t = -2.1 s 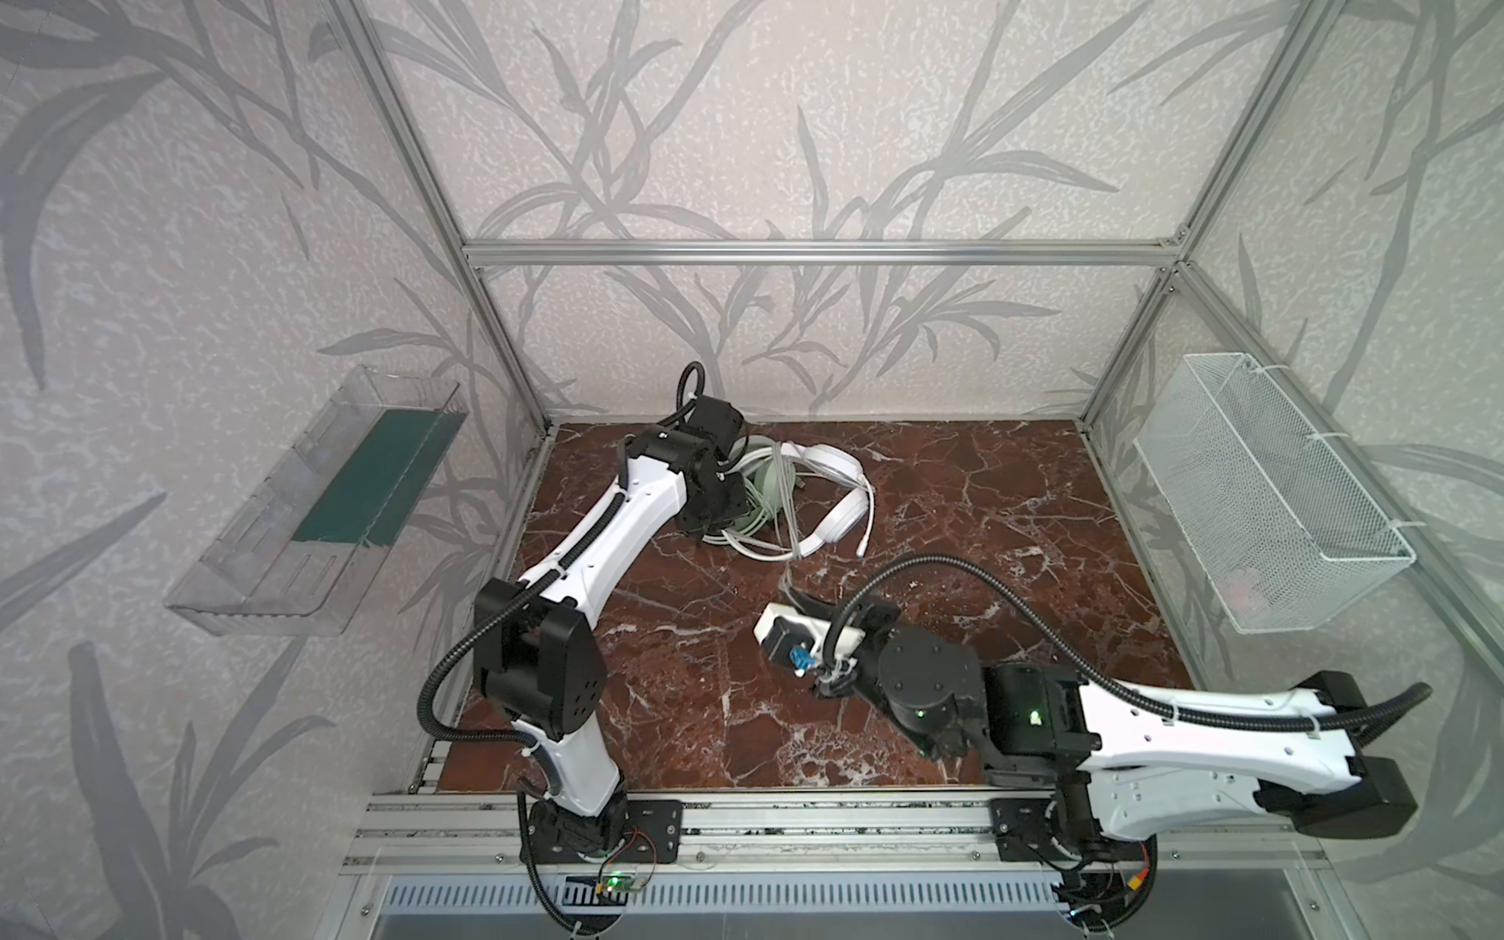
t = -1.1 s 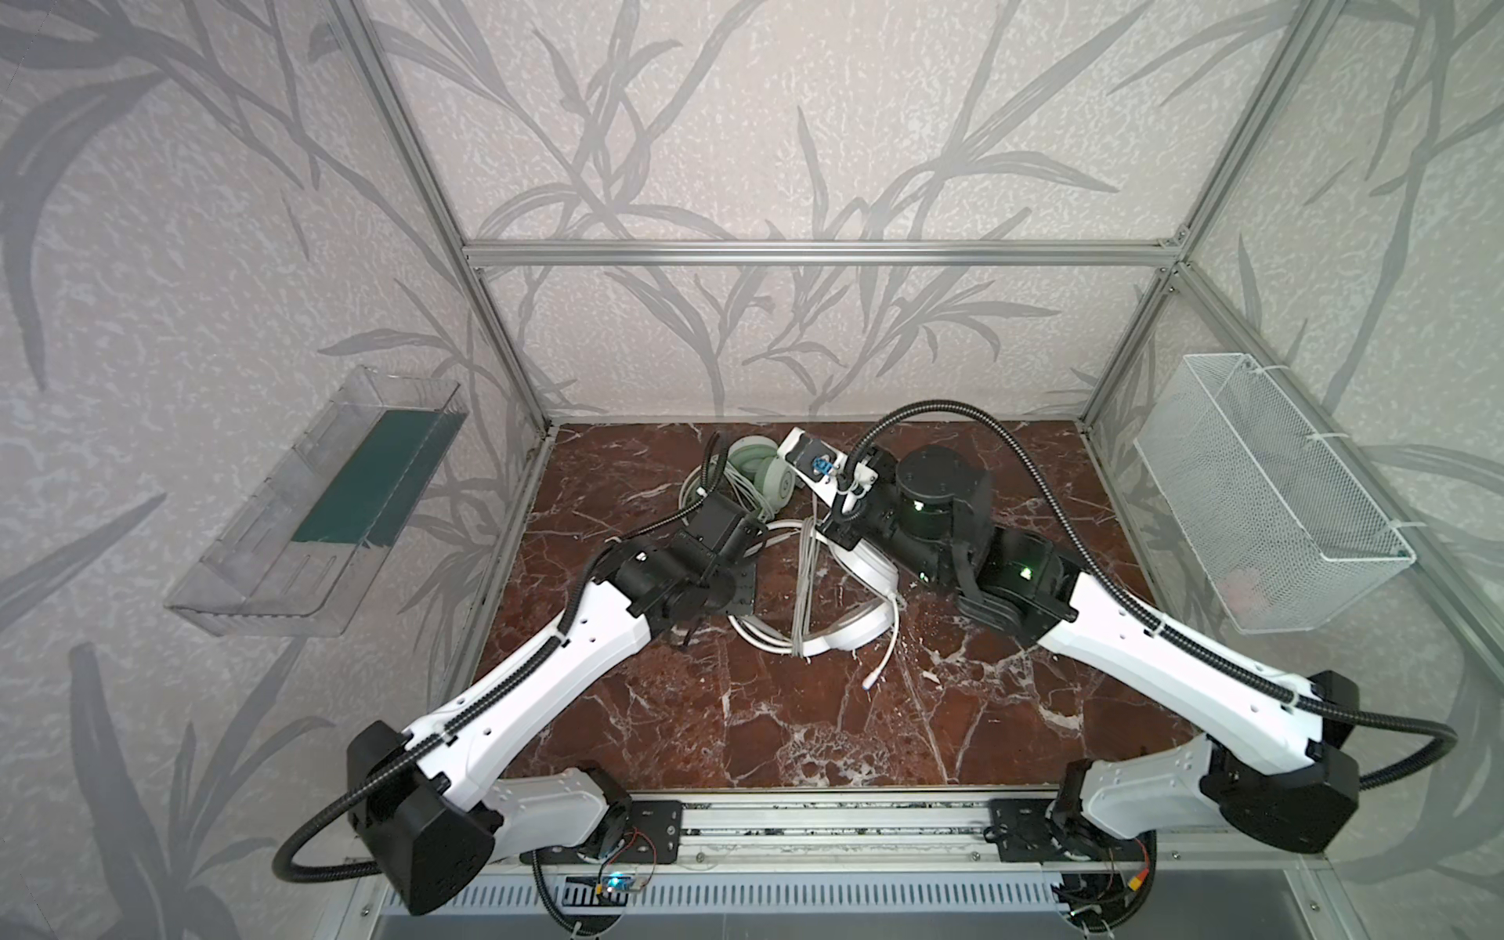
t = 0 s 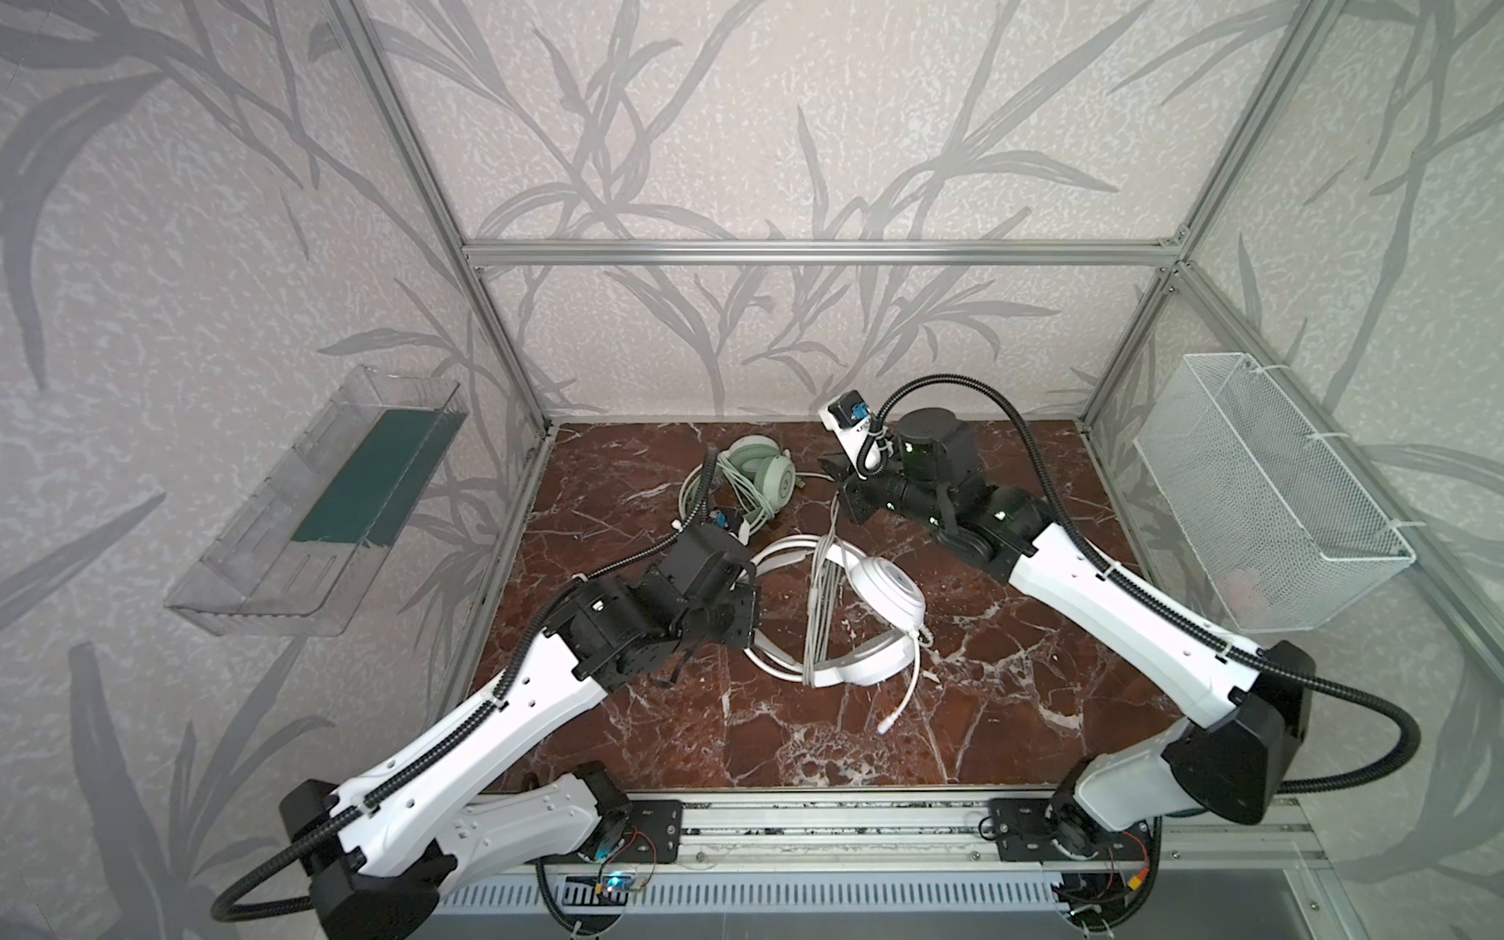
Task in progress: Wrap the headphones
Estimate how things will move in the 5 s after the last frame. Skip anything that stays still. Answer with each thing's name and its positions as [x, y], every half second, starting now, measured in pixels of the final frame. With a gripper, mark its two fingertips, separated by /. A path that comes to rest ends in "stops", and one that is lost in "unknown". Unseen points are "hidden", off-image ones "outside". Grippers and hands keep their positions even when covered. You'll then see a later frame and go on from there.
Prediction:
white headphones with cable: [839, 611] [837, 620] [837, 623] [839, 622] [842, 621] [842, 622] [831, 628] [808, 621] [786, 597] [779, 580] [770, 572]
left gripper: [743, 637]/[757, 632] [738, 646]/[752, 642] [738, 646]/[752, 642] [740, 643]/[755, 638] [743, 640]/[757, 635] [744, 638]/[758, 633] [734, 642]/[748, 638] [714, 633]/[728, 628] [698, 608]/[712, 604] [693, 590]/[707, 585] [688, 580]/[702, 575]
right gripper: [830, 486]/[837, 479] [830, 510]/[837, 503] [834, 519]/[841, 512] [841, 528]/[849, 519] [848, 536]/[856, 526] [859, 548]/[865, 531] [891, 569]/[886, 533] [927, 594]/[921, 548] [949, 619]/[943, 569] [949, 632]/[944, 582] [948, 637]/[943, 587]

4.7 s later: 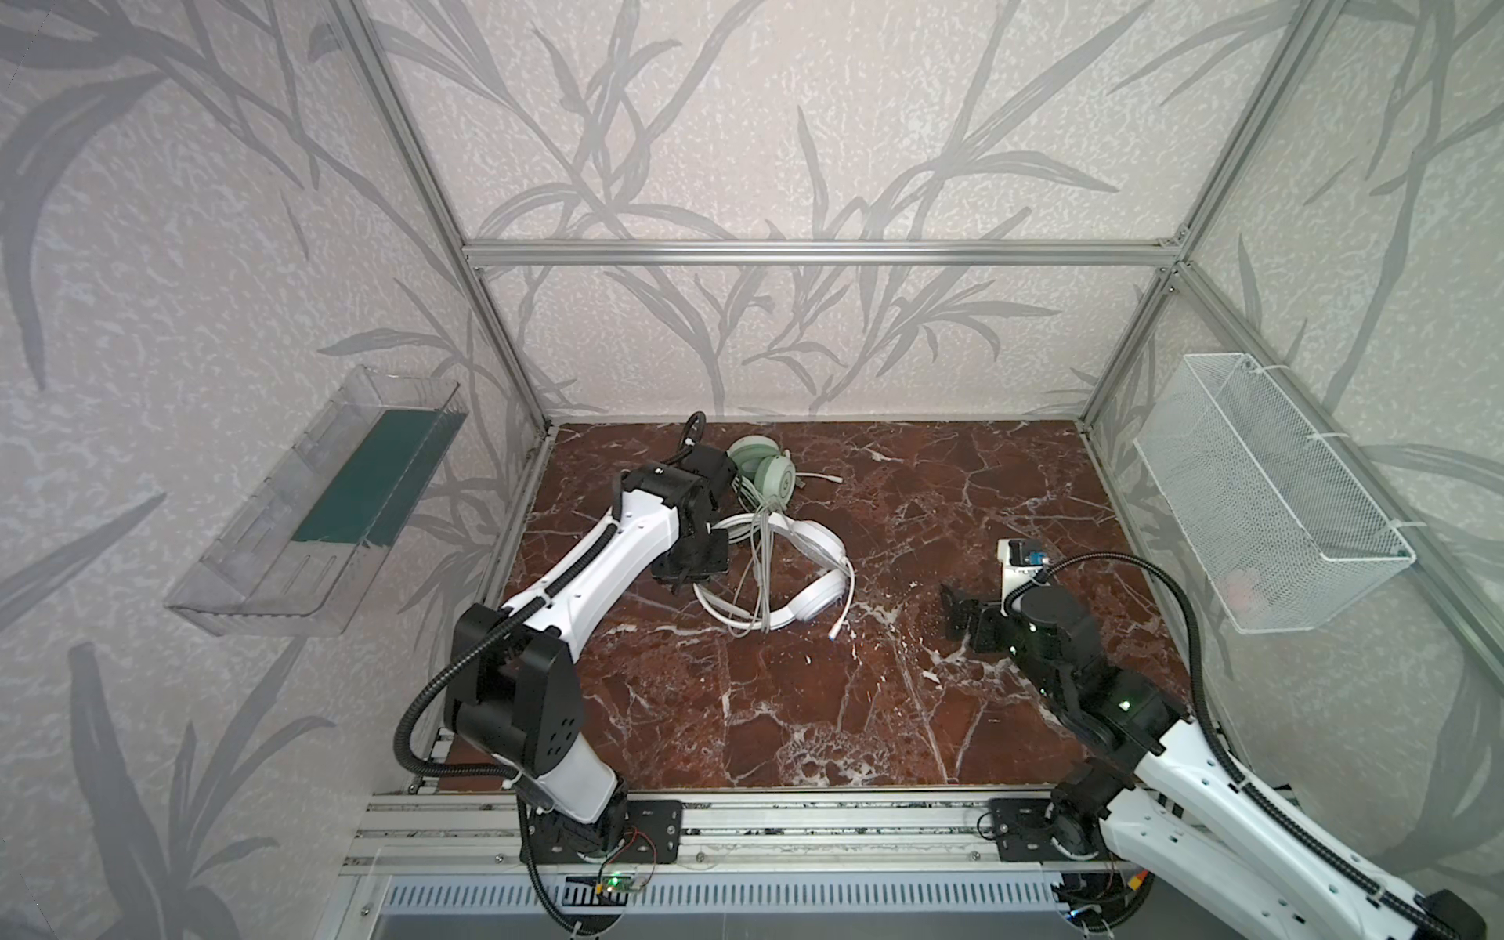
white headphones with cable: [775, 573] [766, 571] [768, 586] [771, 602] [775, 612] stops
left gripper: [691, 583]/[705, 578] [686, 578]/[700, 573] [689, 599]/[703, 595] [691, 620]/[705, 616] [695, 627]/[709, 622] [698, 632]/[712, 627] [686, 631]/[724, 623] [686, 618]/[738, 606] [703, 587]/[757, 571] [665, 571]/[703, 557] [582, 587]/[630, 580]
right gripper: [949, 637]/[945, 587] [947, 637]/[942, 587] [945, 638]/[939, 589] [942, 639]/[935, 590] [942, 640]/[935, 591] [942, 642]/[935, 592] [942, 640]/[935, 591] [944, 639]/[938, 589] [949, 637]/[945, 587] [956, 606]/[952, 555] [953, 582]/[954, 532]

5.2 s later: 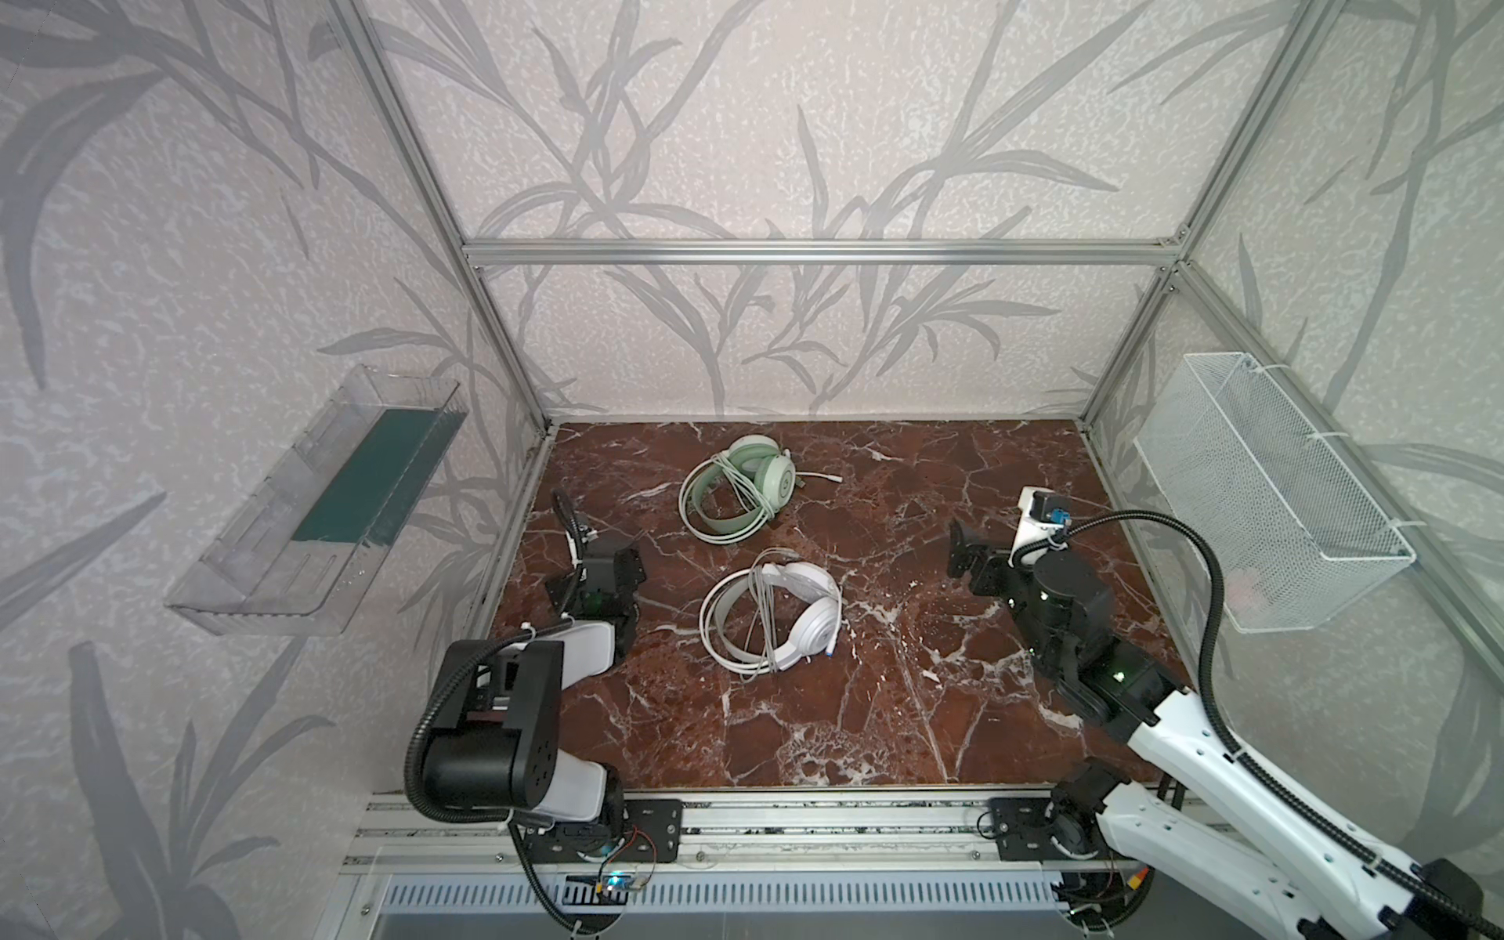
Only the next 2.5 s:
left gripper: [555, 592]/[606, 587] [613, 578]/[656, 573] stops
right gripper: [952, 573]/[954, 524] [961, 570]/[968, 522] [977, 580]/[981, 546] [976, 590]/[978, 562] stops

